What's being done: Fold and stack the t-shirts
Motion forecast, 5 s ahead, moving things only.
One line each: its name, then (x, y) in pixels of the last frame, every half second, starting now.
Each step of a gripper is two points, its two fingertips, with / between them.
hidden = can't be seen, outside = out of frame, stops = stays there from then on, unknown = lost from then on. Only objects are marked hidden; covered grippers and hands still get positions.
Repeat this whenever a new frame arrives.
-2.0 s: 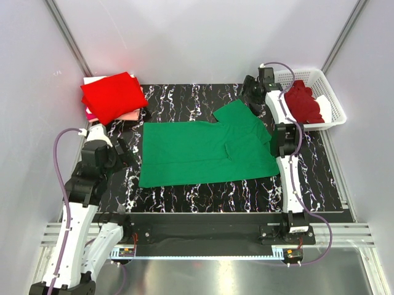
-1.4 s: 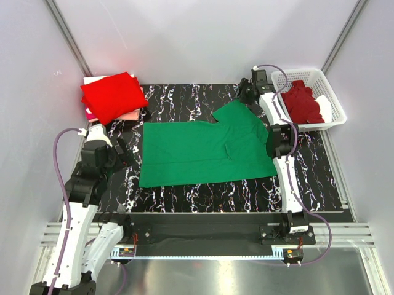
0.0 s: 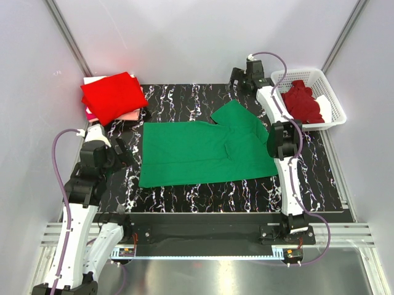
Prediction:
robot's left gripper: (108, 160)/(131, 152) (108, 160)/(131, 152) (108, 160)/(131, 152) (108, 160)/(131, 152) (115, 157)/(137, 150) (133, 130)/(149, 124) (139, 128)/(151, 124) (141, 125)/(150, 121) (147, 124)/(151, 123) (148, 124)/(148, 124) (145, 121)/(145, 121)
robot's right gripper: (227, 89)/(243, 93) (225, 104)/(241, 106) (234, 106)/(235, 106) (235, 108)/(235, 108) (240, 111)/(240, 111) (228, 129)/(228, 129) (225, 123)/(225, 123) (224, 123)/(224, 123) (224, 123)/(224, 123) (239, 105)/(239, 105) (245, 103)/(245, 103)

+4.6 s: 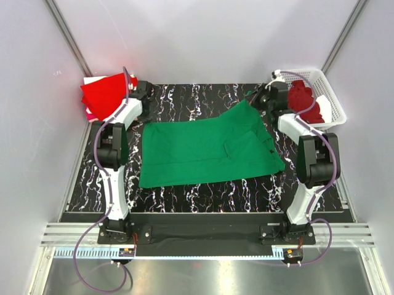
green t-shirt: (212, 149) (212, 150) (211, 154) (211, 156) (212, 158) (212, 160) (212, 160) (212, 158) (215, 157) (208, 158) (207, 158)
robot's left gripper: (147, 122)/(147, 122) (144, 124)/(144, 124) (143, 132)/(144, 132) (143, 133)/(143, 133) (143, 139)/(143, 139) (139, 164)/(145, 162) (138, 156)/(148, 152) (160, 158)/(166, 156) (189, 189)/(196, 188) (205, 226)/(217, 226) (180, 199)/(196, 197)
robot's right gripper: (245, 98)/(245, 98) (245, 108)/(245, 108) (252, 117)/(252, 117) (261, 118)/(261, 118) (264, 127)/(264, 127) (269, 151)/(275, 156) (266, 151)/(276, 160) (254, 145)/(263, 153) (235, 107)/(241, 113) (204, 97)/(211, 105) (222, 82)/(236, 92)

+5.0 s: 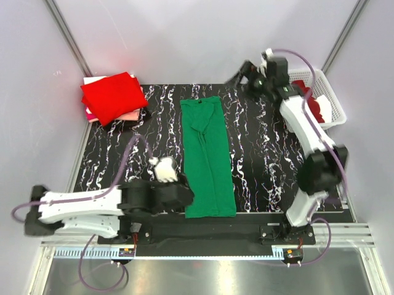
green t-shirt: (207, 158) (207, 158) (207, 158) (207, 158) (207, 158) (207, 158) (207, 157) (207, 154) (205, 142) (204, 138) (204, 138)
robot's left gripper: (178, 196)/(193, 194) (178, 194)/(189, 192) (186, 210)/(195, 209) (184, 210)/(195, 208) (182, 216)/(193, 214) (188, 213)/(188, 213) (189, 211)/(189, 211) (195, 201)/(195, 201) (182, 174)/(182, 174) (183, 156)/(184, 156) (184, 151)/(184, 151)
robot's right gripper: (225, 86)/(239, 95) (236, 184)/(250, 190) (230, 207)/(241, 211) (234, 210)/(234, 210) (233, 210)/(233, 210) (233, 207)/(233, 207) (234, 207)/(234, 207) (234, 196)/(234, 196) (230, 167)/(230, 167) (230, 148)/(230, 148) (227, 145)/(227, 145)

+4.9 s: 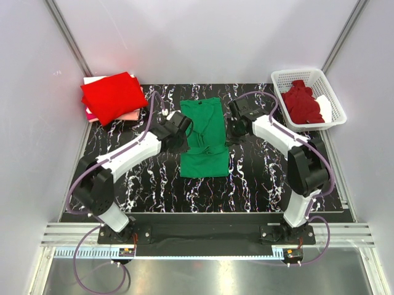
green t-shirt: (204, 138) (204, 137) (204, 137) (204, 134) (204, 133) (204, 133) (204, 133) (204, 133) (204, 133) (203, 137) (203, 158)
robot's left gripper: (184, 151)/(184, 150) (184, 146)/(184, 146) (183, 148)/(184, 148) (183, 127)/(190, 126) (169, 131)/(179, 126) (169, 166)/(180, 162) (171, 172)/(181, 168) (176, 170)/(186, 166) (184, 167)/(189, 165) (192, 172)/(192, 172) (198, 194)/(198, 194)
robot's right gripper: (227, 145)/(227, 145) (226, 138)/(226, 138) (226, 142)/(226, 142) (217, 123)/(230, 127) (232, 123)/(245, 131) (233, 160)/(242, 166) (227, 163)/(233, 167) (230, 165)/(230, 165) (229, 164)/(229, 164) (230, 166)/(230, 166) (239, 178)/(239, 178)

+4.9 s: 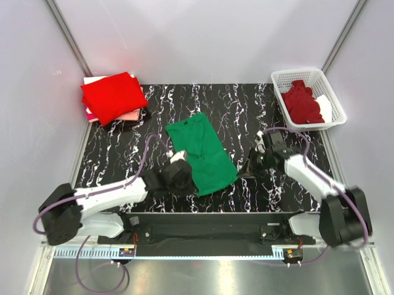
green t-shirt: (202, 155) (210, 182) (210, 174) (210, 168) (210, 165) (210, 157) stops
robot's left gripper: (198, 190)/(198, 190) (199, 222)/(199, 222) (197, 203)/(197, 203) (188, 181)/(189, 181) (185, 168)/(186, 168) (177, 149)/(180, 147) (169, 143)/(184, 136) (173, 158)/(186, 151) (185, 160)/(196, 154) (182, 160)/(192, 154) (183, 155)/(192, 150)
robot's right gripper: (238, 176)/(238, 176) (246, 201)/(246, 201) (245, 186)/(245, 186) (240, 164)/(240, 164) (235, 147)/(235, 147) (224, 128)/(224, 128) (222, 127)/(238, 135) (222, 177)/(237, 181) (221, 176)/(233, 180) stops

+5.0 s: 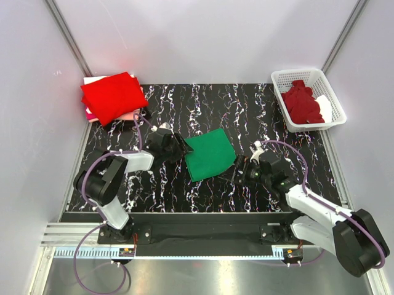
green t-shirt: (209, 155) (207, 155) (175, 134) (153, 115) (145, 99) (133, 92) (124, 88) (120, 88) (119, 93) stops
robot's left gripper: (183, 155)/(192, 150) (186, 154)/(186, 154) (163, 124)/(163, 124) (147, 100)/(147, 100) (137, 83)/(138, 83) (124, 76)/(125, 76) (110, 71)/(111, 71) (104, 71)/(105, 71) (90, 75)/(92, 74) (85, 93)/(101, 83) (88, 109)/(107, 96)

